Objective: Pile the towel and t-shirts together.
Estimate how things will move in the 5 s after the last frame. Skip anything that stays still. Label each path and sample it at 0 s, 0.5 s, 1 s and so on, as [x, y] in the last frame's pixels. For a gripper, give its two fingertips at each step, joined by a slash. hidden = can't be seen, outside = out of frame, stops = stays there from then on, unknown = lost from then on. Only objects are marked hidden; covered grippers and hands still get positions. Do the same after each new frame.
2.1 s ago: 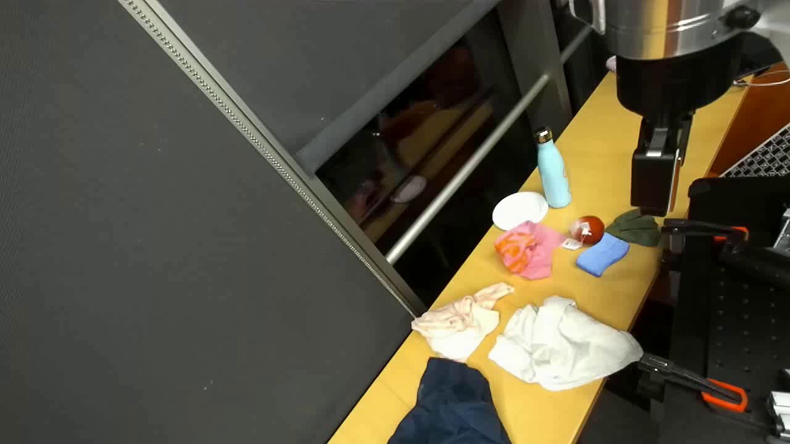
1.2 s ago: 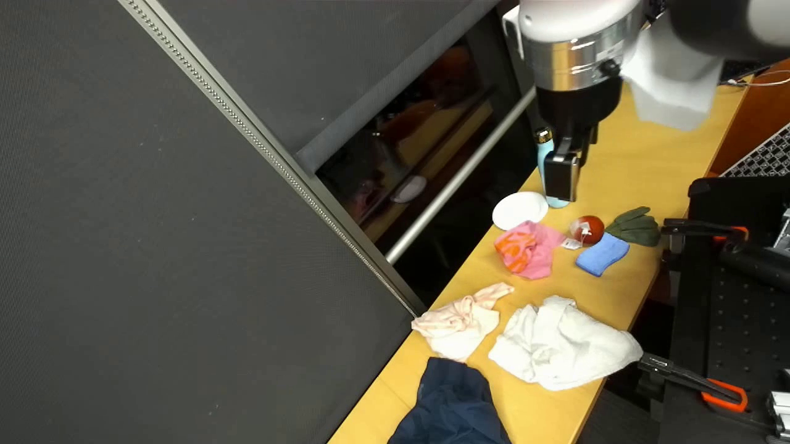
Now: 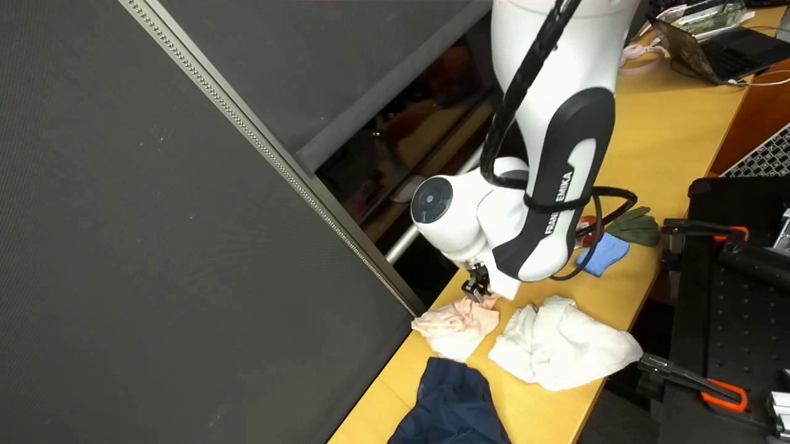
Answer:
pale peach t-shirt: [459, 322] [459, 322] [459, 322] [459, 322] [459, 322] [459, 325] [452, 329] [417, 352] [381, 376] [360, 397] [394, 407]
gripper: [504, 254]/[489, 289] [475, 259]/[459, 291] [475, 266]/[458, 297] [468, 272]/[447, 300] [455, 294]/[434, 321] [450, 310]/[439, 324] [435, 309]/[433, 312] [384, 286]/[382, 288] [309, 304]/[306, 306] [325, 354]/[321, 357] [386, 375]/[379, 383]

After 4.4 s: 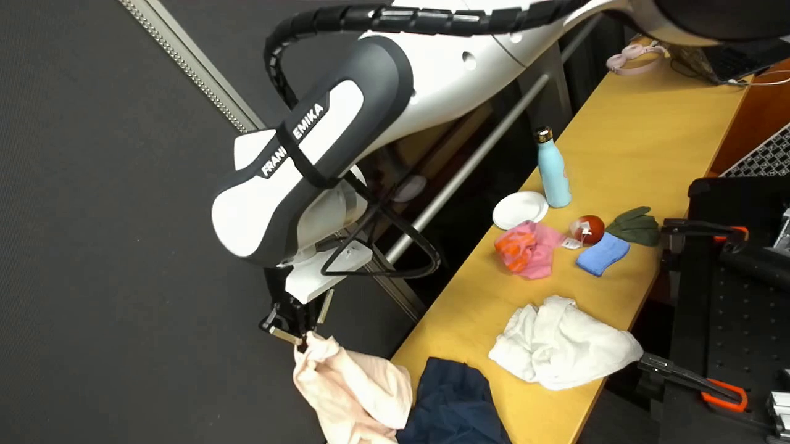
pale peach t-shirt: [353, 395] [387, 405] [421, 415] stops
gripper: [311, 344]/[308, 347] [381, 378]/[377, 382] [389, 342]/[369, 363] [427, 272]/[407, 305] [475, 217]/[458, 250] [553, 207]/[532, 239] [574, 204]/[548, 231] [546, 209]/[520, 230] [538, 218]/[512, 236] [541, 223]/[514, 240] [541, 225]/[514, 241]

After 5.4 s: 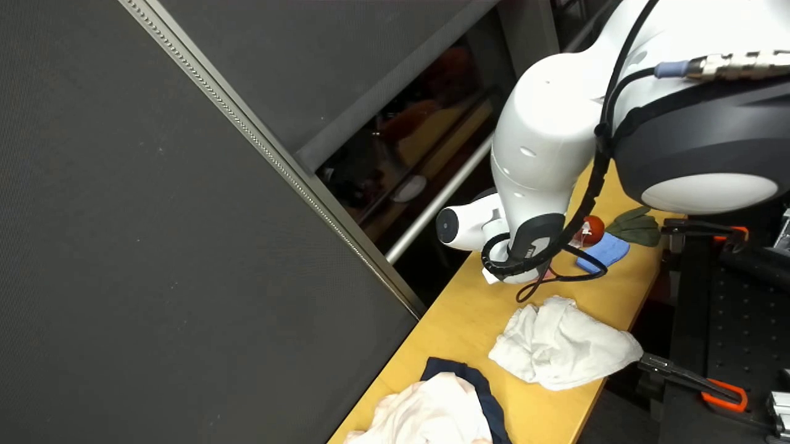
pink and orange t-shirt: [530, 252] [532, 254] [521, 265] [476, 283] [440, 308] [424, 341] [444, 372] [457, 377] stops
gripper: [540, 232]/[516, 244] [536, 242]/[528, 246] [505, 245]/[503, 246] [442, 235]/[440, 236] [407, 260]/[405, 262] [384, 311]/[382, 313] [414, 359]/[413, 362] [432, 310]/[427, 335] [460, 250]/[457, 289] [474, 241]/[474, 279] [443, 205]/[441, 244]

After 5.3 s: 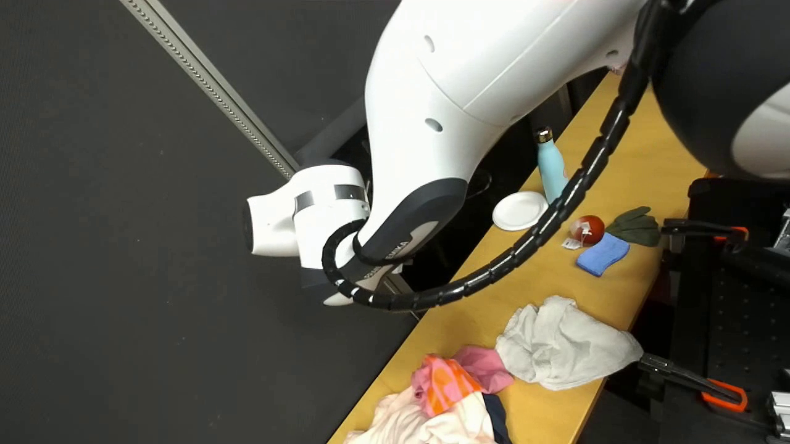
white towel: [563, 345] [563, 345] [563, 345] [563, 345] [563, 345] [563, 345] [563, 344] [562, 342] [554, 337] [512, 325] [449, 318]
gripper: [427, 201]/[423, 242] [480, 246]/[468, 284] [554, 305]/[525, 332] [594, 284]/[563, 313] [576, 264]/[547, 296] [567, 286]/[541, 317] [575, 294]/[552, 325] [563, 306]/[553, 320] [548, 309]/[546, 312] [493, 272]/[490, 276] [381, 286]/[378, 289]

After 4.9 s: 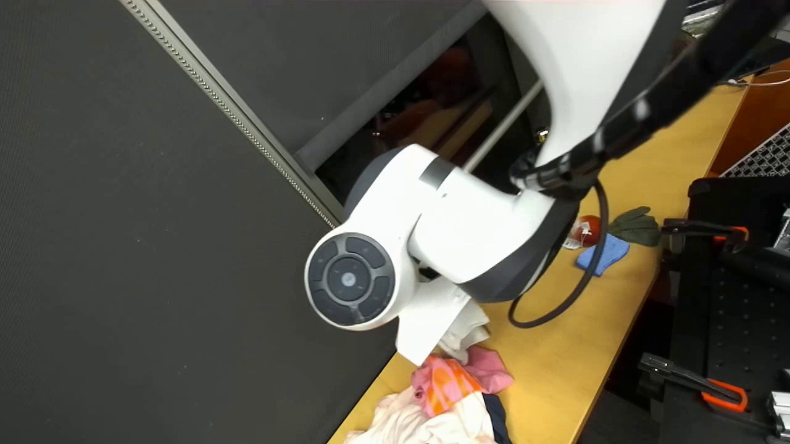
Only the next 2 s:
gripper: [402, 273]/[399, 277] [376, 358]/[374, 362] [424, 420]/[422, 425] [447, 424]/[445, 431] [429, 408]/[416, 443]

